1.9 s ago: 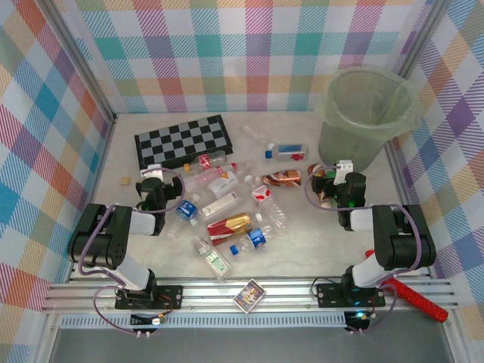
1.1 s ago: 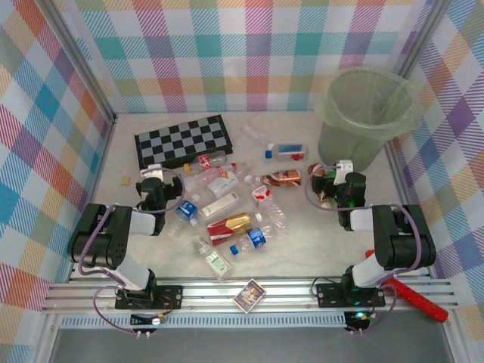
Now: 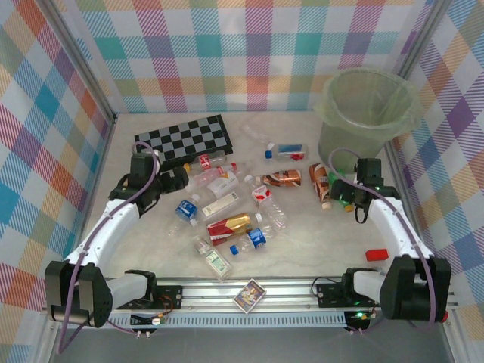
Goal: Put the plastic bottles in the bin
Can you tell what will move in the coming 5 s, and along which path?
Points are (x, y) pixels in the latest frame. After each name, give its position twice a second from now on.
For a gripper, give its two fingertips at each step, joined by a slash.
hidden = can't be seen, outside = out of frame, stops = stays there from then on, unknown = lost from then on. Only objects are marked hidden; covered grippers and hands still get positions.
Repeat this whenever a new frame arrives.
clear bottle with blue label and white cap: (183, 215) (183, 215) (183, 215) (183, 213) (181, 207) (179, 205) (181, 208) (179, 198) (221, 161) (234, 154) (236, 155)
robot's left gripper: (157, 183)/(182, 175) (161, 205)/(187, 198) (159, 222)/(185, 214) (163, 235)/(184, 226) (166, 231)/(188, 219) (168, 223)/(173, 197) (175, 225)/(175, 202) (173, 207)/(173, 192) (217, 162)/(218, 147) (231, 162)/(232, 147) (230, 165)/(232, 145)
robot's right gripper: (338, 191)/(365, 197) (335, 192)/(356, 196) (333, 187)/(356, 194) (319, 182)/(339, 191) (307, 180)/(323, 188) (305, 175)/(323, 184) (304, 159)/(322, 169) (279, 159)/(296, 167) (241, 159)/(254, 167) (237, 152)/(248, 160) (239, 153)/(248, 159)

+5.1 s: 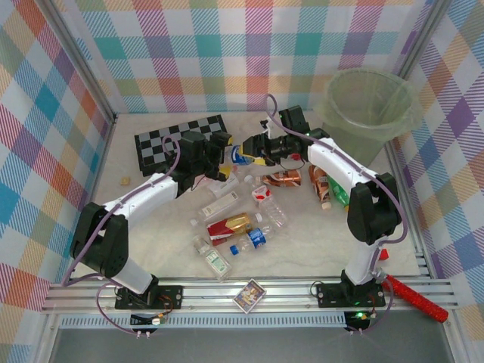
clear bottle with blue label and white cap: (236, 155) (282, 123) (339, 94) (356, 104) (352, 116) hidden hidden hidden hidden hidden hidden
small bottle with red label and orange cap: hidden (206, 161) (206, 161) (206, 161) (206, 161) (206, 161) (206, 161) (206, 161) (205, 162) (202, 165) (194, 172)
robot's left gripper: (230, 166)/(232, 141) (211, 157)/(224, 135) (197, 169)/(219, 156) (191, 185)/(215, 178) (187, 190)/(209, 181) (180, 176)/(205, 173) (182, 175)/(206, 176) (187, 179)/(209, 182) (191, 180)/(209, 183) (195, 186)/(212, 190) (199, 174)/(212, 178)
robot's right gripper: (240, 154)/(249, 159) (283, 118)/(297, 121) (361, 86)/(378, 92) (358, 101)/(373, 106) (350, 112)/(368, 118) (350, 107)/(374, 114) (351, 102)/(375, 112) (344, 116)/(368, 127) (343, 121)/(366, 131) (343, 122)/(366, 132) (342, 118)/(364, 129)

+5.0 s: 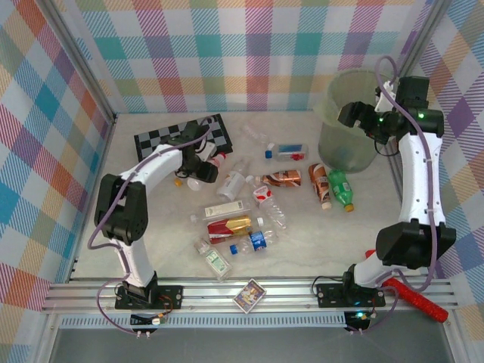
clear bottle with red cap: (206, 172) (217, 152) (230, 145) (239, 138) (261, 122) (282, 106) (305, 105) (331, 113) (356, 122) hidden hidden
robot's left gripper: (199, 174)/(212, 178) (211, 155)/(224, 157) (227, 154)/(238, 156) (230, 153)/(241, 156) (229, 154)/(244, 157) (223, 152)/(244, 156) (209, 156)/(231, 156) (194, 161)/(218, 160) (191, 163)/(214, 161) (183, 162)/(206, 162) (180, 166)/(204, 168)
robot's right gripper: (342, 118)/(364, 129) (284, 115)/(302, 121) (237, 132)/(253, 140) (237, 133)/(246, 139) (240, 135)/(247, 139) (263, 112)/(270, 116) (361, 67)/(369, 72) (381, 86)/(392, 89) (364, 111)/(378, 113) (357, 116)/(379, 119) (361, 98)/(385, 105)

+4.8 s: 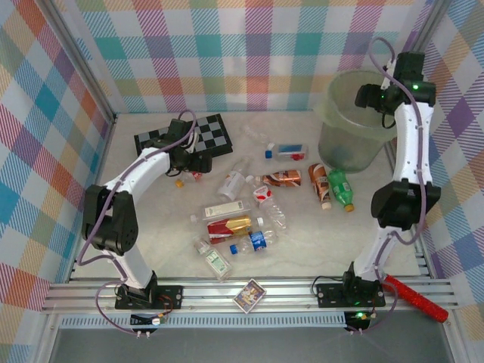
small bottle with red label and orange cap: (194, 173) (194, 173) (198, 170) (200, 169) (222, 165) (244, 160) (246, 160) (271, 137) (311, 120) (350, 114) hidden
robot's left gripper: (181, 164)/(205, 166) (181, 168)/(204, 170) (186, 176)/(201, 178) (190, 175)/(202, 177) (210, 166)/(222, 166) (232, 167)/(243, 167) (236, 167)/(247, 166) (231, 164)/(250, 167) (209, 170)/(231, 180) (208, 183)/(228, 195) (209, 191)/(228, 206)
robot's right gripper: (362, 100)/(385, 105) (344, 119)/(364, 130) (329, 143)/(344, 157) (319, 140)/(332, 153) (275, 140)/(289, 151) (252, 142)/(265, 152) (250, 145)/(258, 151) (266, 126)/(276, 132) (355, 78)/(371, 84) (372, 88)/(388, 93) (361, 108)/(376, 112)

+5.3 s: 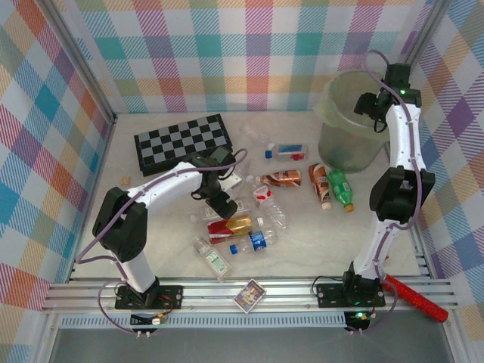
square clear bottle with narrow white label: (221, 211) (221, 210) (219, 209) (217, 208) (222, 188) (237, 166) (251, 162) (253, 162) (290, 126) (350, 86) (367, 90)
robot's left gripper: (210, 196)/(228, 213) (211, 199)/(226, 217) (213, 201)/(225, 215) (214, 205)/(222, 214) (216, 186)/(225, 195) (229, 163)/(241, 168) (245, 160)/(255, 164) (245, 161)/(258, 166) (240, 160)/(260, 168) (234, 162)/(256, 169) (228, 170)/(250, 179)
robot's right gripper: (363, 109)/(382, 116) (360, 103)/(382, 112) (363, 92)/(386, 102) (361, 91)/(385, 101) (343, 94)/(362, 105) (273, 131)/(289, 137) (253, 141)/(266, 146) (253, 141)/(262, 145) (282, 111)/(293, 113) (368, 58)/(384, 62) (366, 74)/(381, 76)

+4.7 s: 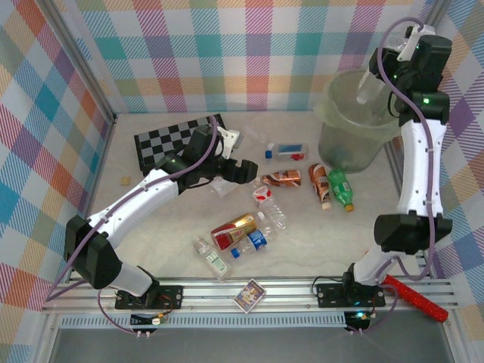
square clear bottle with narrow white label: (376, 76) (362, 99) hidden hidden hidden hidden hidden hidden hidden hidden hidden
round clear bottle with wide white label: (231, 178) (231, 178) (231, 178) (231, 178) (231, 178) (231, 178) (232, 178) (234, 175) (247, 153) (258, 163) (297, 131)
robot's left gripper: (233, 162)/(255, 170) (223, 177)/(245, 188) (219, 188)/(239, 202) (218, 194)/(237, 209) (215, 194)/(236, 206) (216, 187)/(238, 195) (218, 188)/(235, 194) (219, 186)/(233, 191) (234, 171)/(247, 173) (245, 177)/(257, 179) (240, 176)/(261, 180)
robot's right gripper: (378, 54)/(395, 58) (358, 88)/(373, 91) (345, 108)/(365, 112) (354, 99)/(379, 107) (362, 89)/(389, 99) (346, 101)/(366, 113) (318, 132)/(332, 143) (286, 153)/(300, 164) (260, 150)/(273, 162) (257, 148)/(266, 156) (260, 134)/(268, 139)

